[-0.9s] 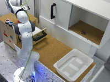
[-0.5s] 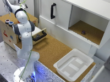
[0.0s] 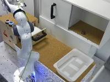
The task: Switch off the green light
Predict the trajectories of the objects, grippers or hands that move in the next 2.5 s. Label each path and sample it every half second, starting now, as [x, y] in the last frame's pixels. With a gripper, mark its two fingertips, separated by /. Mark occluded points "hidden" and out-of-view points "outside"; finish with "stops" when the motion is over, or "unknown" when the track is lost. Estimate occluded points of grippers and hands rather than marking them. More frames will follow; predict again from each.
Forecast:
gripper: [16, 13]/[9, 13] [17, 14]/[10, 15] [18, 18]/[13, 19] [15, 21]/[15, 21] [15, 22]/[15, 22] [16, 22]/[16, 22]

